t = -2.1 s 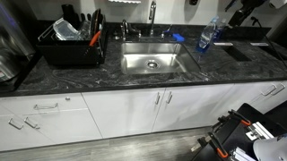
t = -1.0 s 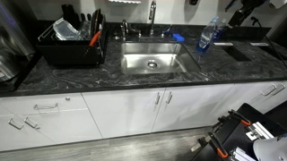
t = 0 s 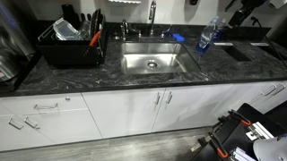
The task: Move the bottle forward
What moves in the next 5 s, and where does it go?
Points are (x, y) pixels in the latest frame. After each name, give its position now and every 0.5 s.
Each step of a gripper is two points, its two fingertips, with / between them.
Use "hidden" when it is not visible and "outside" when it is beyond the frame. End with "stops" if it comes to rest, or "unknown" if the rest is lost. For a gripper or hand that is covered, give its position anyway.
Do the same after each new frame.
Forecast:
gripper: (237, 25)/(228, 32) (237, 25)/(228, 32) (237, 25)/(228, 32) (237, 25)/(228, 32) (237, 25)/(228, 32) (237, 25)/(228, 32) (237, 25)/(228, 32) (237, 26)/(227, 31) (233, 32)/(223, 34) (230, 31)/(220, 32) (231, 29)/(222, 30)

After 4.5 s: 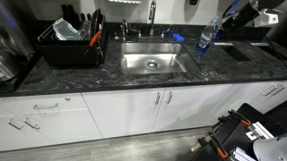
gripper: (230, 31)/(220, 33) (231, 29)/(221, 30) (231, 28)/(221, 30) (227, 28)/(217, 30) (226, 29)/(217, 30) (221, 31)/(212, 33) (221, 26)/(212, 29) (223, 27)/(213, 30) (216, 33)/(208, 35) (211, 35)/(207, 36) (212, 30)/(210, 31)

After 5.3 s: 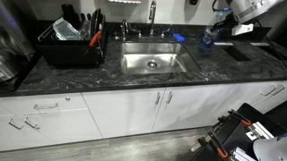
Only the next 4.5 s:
clear bottle of blue dish soap: (212, 31) (215, 36) (219, 40) (220, 44) (219, 47) (219, 49) (221, 50) stops
gripper: (214, 31)/(211, 32) (221, 36)/(217, 36) (224, 39)/(221, 39) (224, 44)/(220, 44) (223, 46)/(220, 46) (224, 47)/(218, 49) (228, 44)/(218, 46) (230, 40)/(219, 42) (236, 32)/(225, 34) (238, 33)/(227, 35)

